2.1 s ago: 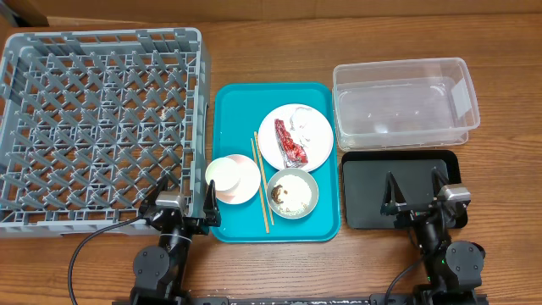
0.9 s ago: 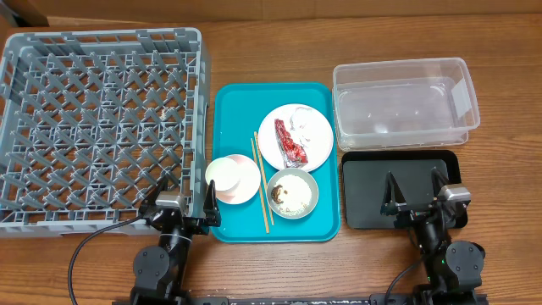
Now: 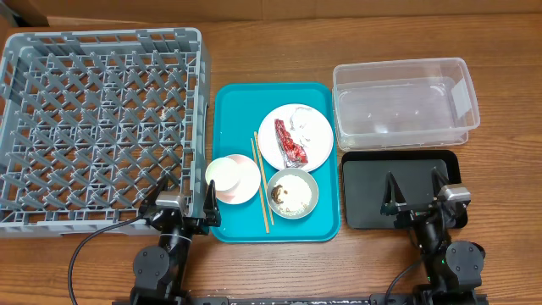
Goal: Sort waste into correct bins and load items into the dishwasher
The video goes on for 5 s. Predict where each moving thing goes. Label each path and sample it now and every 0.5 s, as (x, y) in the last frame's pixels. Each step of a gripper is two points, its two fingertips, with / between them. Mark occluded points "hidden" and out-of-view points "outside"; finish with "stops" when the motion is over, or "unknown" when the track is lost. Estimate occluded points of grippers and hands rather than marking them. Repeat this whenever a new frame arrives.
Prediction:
crumpled white napkin: (302, 125) (302, 125) (302, 125) (302, 125) (302, 125) (302, 125) (302, 125) (302, 125) hidden hidden (360, 108)
robot's left gripper: (168, 178)/(212, 181) (168, 178)/(212, 181) (168, 178)/(211, 181) (169, 189)/(212, 191) (169, 190)/(213, 192) (178, 192)/(222, 194) (166, 195)/(210, 190) stops
robot's right gripper: (389, 174)/(431, 170) (389, 174)/(431, 170) (389, 174)/(431, 170) (387, 177)/(427, 175) (388, 169)/(430, 169) (375, 155)/(416, 160) (326, 139)/(365, 133) (290, 115)/(324, 110) (293, 136)/(312, 135) (308, 115)/(308, 115) (351, 91)/(380, 99)

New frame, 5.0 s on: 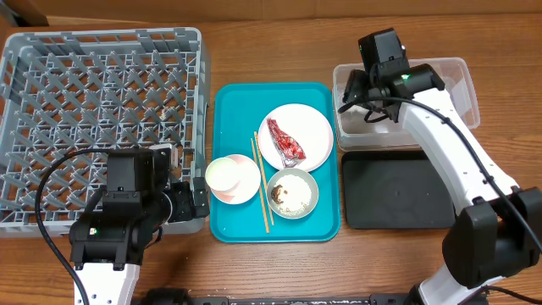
crumpled white napkin: (360, 108) (358, 98) stops
red foil wrapper: (285, 142) (285, 142) (285, 142) (288, 144) (308, 137) (337, 122) (365, 108) stops
grey bowl: (292, 193) (292, 193) (292, 193) (292, 193) (292, 193) (292, 193) (292, 193) (292, 193) hidden (300, 202) (320, 180)
white rice: (294, 194) (294, 194) (294, 194) (294, 194) (294, 194) (294, 194) (294, 194) (294, 194) hidden (301, 204) (322, 184)
robot's right gripper: (351, 91)/(380, 99) (283, 123)/(312, 117) (270, 148)/(296, 138) (281, 152)/(299, 146) (304, 120)/(304, 120) (356, 81)/(389, 96) (351, 111)/(391, 119) (277, 206)/(300, 193) (274, 219)/(285, 212) (280, 214)/(282, 213) (295, 178)/(295, 178)

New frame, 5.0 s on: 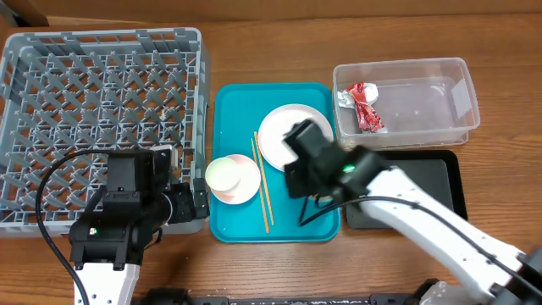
grey bowl: (320, 180) (358, 171) (373, 175) (398, 162) (402, 161) (398, 159) (368, 168) (335, 143) (307, 131) (306, 140) (307, 142)
white rice: (322, 184) (363, 175) (385, 194) (392, 196) (398, 196) stops
robot's left gripper: (162, 197)/(207, 191) (162, 197)/(207, 191) (162, 197)/(207, 191) (162, 198)/(207, 192) (162, 198)/(207, 192) (163, 198)/(207, 192) (162, 198)/(207, 192) (162, 198)/(207, 192) (162, 198)/(207, 192) (165, 184)/(208, 179) (186, 184)/(223, 182)
robot's right gripper: (295, 178)/(295, 178) (343, 161)/(343, 161) (374, 160)/(374, 161) (414, 148)/(414, 149) (416, 148)/(416, 148) (410, 148)/(410, 148) (368, 156)/(368, 156) (314, 146)/(314, 146) (288, 152)/(291, 151) (290, 138)/(313, 131) (311, 135)/(337, 133)

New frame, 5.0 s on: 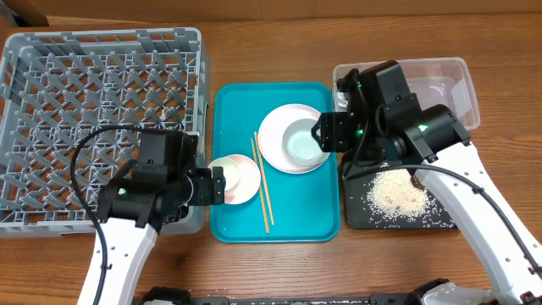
white cup: (223, 174) (223, 174) (230, 182) (268, 125) (263, 130) (261, 134) (260, 135) (259, 137) (256, 136) (250, 132) (244, 128)
small pink bowl: (235, 179) (235, 179) (230, 191) stops
robot's left gripper: (186, 184)/(223, 182) (144, 207)/(186, 191) (142, 209)/(184, 191) (174, 180)/(211, 173) (221, 136)/(240, 159) (251, 127)/(261, 170) (256, 126)/(264, 167) (265, 130)/(272, 169) (265, 128)/(271, 167) (266, 132)/(271, 161) (240, 129)/(254, 145)
robot's right gripper: (311, 135)/(337, 133) (240, 164)/(263, 155) (242, 182)/(242, 181) (285, 129)/(285, 129) (283, 133)/(283, 133) (277, 142)/(277, 142) (274, 145)/(275, 145) (274, 145)/(274, 145) (274, 145)/(274, 145) (273, 145)/(276, 146) (298, 143)/(316, 149)

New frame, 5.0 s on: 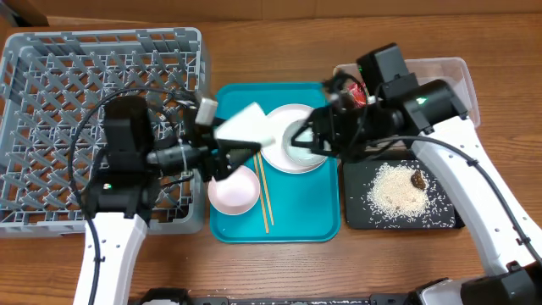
white cup: (244, 128) (198, 148) (151, 168) (124, 180) stops
small pink bowl: (234, 190) (234, 190) (234, 190) (234, 190) (234, 190) (234, 190) (229, 179) (202, 129) (154, 98) (130, 98) (114, 113)
robot's left gripper: (240, 129)/(254, 145) (112, 165)/(136, 150) (109, 182)/(132, 166) (107, 167)/(144, 144) (214, 154)/(257, 159) (250, 193)/(273, 198) (259, 193)/(259, 193) (220, 116)/(220, 116) (163, 98)/(163, 98) (136, 99)/(136, 98) (107, 126)/(104, 109)
robot's right gripper: (298, 143)/(316, 149) (385, 142)/(411, 150) (387, 144)/(413, 151) (392, 147)/(418, 155) (436, 140)/(469, 159) (435, 141)/(468, 160) stops

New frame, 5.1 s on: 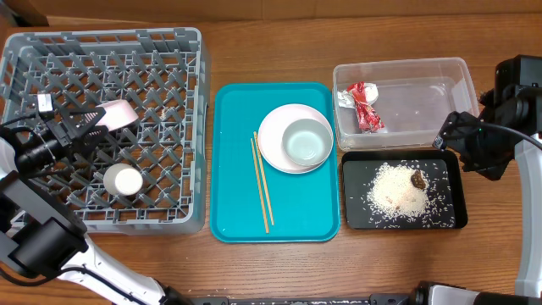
grey bowl: (307, 142) (307, 142) (307, 142) (298, 140) (283, 136) (221, 104) (170, 81) (164, 85) (168, 79) stops
robot's left gripper: (109, 125)/(105, 109) (178, 101)/(199, 101) (273, 128)/(306, 147) (293, 161)/(302, 168) (293, 148)/(293, 148) (216, 74)/(216, 74) (175, 71)/(175, 71) (142, 85)/(143, 72) (122, 84)/(129, 73) (171, 72)/(204, 76) (167, 77)/(204, 82)
robot's right gripper: (435, 146)/(468, 164) (437, 152)/(473, 172) (439, 152)/(478, 173) stops

